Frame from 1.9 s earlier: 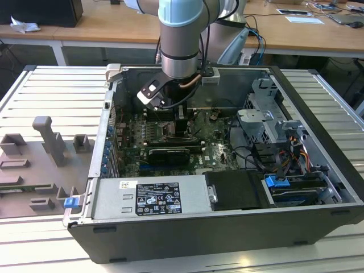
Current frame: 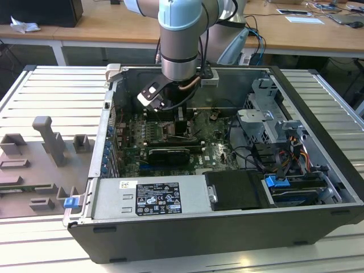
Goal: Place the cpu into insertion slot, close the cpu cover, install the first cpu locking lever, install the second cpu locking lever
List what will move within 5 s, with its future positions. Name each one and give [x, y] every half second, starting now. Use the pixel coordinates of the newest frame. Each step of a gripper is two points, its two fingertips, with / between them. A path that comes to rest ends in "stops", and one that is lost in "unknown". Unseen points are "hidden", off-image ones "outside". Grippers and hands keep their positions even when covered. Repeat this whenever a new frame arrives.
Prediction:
gripper: [179, 138]/[178, 127] [179, 139]/[178, 127] [179, 139]/[177, 126] [179, 140]/[177, 125] [179, 138]/[177, 123] [179, 135]/[178, 126] [178, 130]/[178, 130] stops

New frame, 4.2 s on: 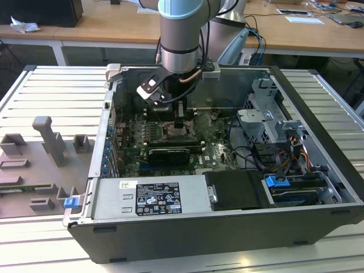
gripper: [179, 128]/[179, 128] [179, 128]/[179, 128] [181, 128]/[181, 127] [184, 127]/[184, 127] [184, 126]/[184, 126] [186, 126]/[186, 125] [187, 125]/[187, 125] [188, 124]/[188, 124] [189, 122]/[189, 122] [190, 121]/[190, 121] [191, 119]/[191, 118]

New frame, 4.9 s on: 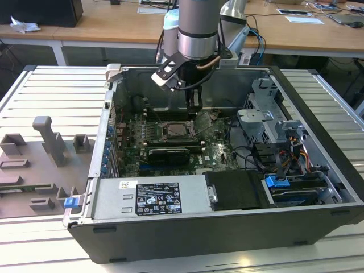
gripper: [191, 119]/[191, 119] [191, 117]/[191, 116] [194, 116]/[194, 116] [195, 116]/[195, 116] [198, 116]/[198, 116] [201, 116]/[201, 116] [204, 116]/[203, 116] [206, 116]/[206, 116] [209, 116]/[209, 116] [211, 117]/[211, 117] [213, 117]/[213, 117]

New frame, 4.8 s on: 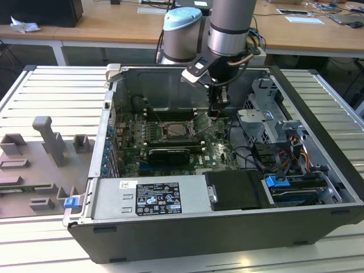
gripper: [212, 117]/[212, 117] [214, 117]/[213, 117] [216, 117]/[216, 117] [218, 117]/[218, 117] [220, 117]/[219, 117] [220, 118]/[220, 118] [220, 120]/[220, 119] [219, 120]/[219, 120] [219, 121]/[219, 121] stops

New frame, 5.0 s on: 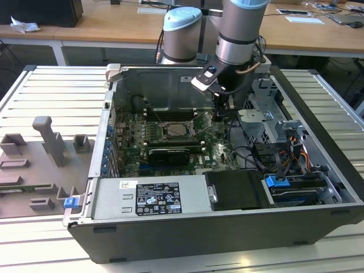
metal CPU socket cover: [201, 123] [199, 123] [197, 122] [195, 122] [194, 121] stops
gripper: [217, 122]/[216, 122] [214, 121]/[214, 121] [211, 120]/[211, 120] [207, 120]/[207, 120] [205, 120]/[205, 120] [204, 120]/[204, 120] [204, 120]/[204, 120] [203, 120]/[203, 120] stops

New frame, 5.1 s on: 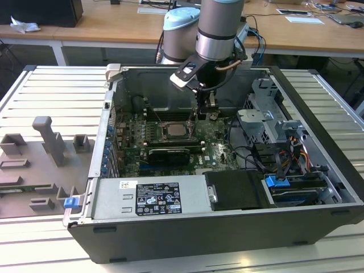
metal CPU socket cover: [192, 121] [191, 121] [189, 123] [183, 127] [178, 130] stops
gripper: [200, 120]/[200, 120] [199, 120]/[199, 120] [196, 120]/[196, 120] [193, 121]/[193, 121] [189, 123]/[189, 123] [185, 125]/[185, 125] [182, 127]/[182, 127] [180, 128]/[180, 128] [179, 128]/[179, 128] [177, 128]/[177, 128] [175, 128]/[175, 128]

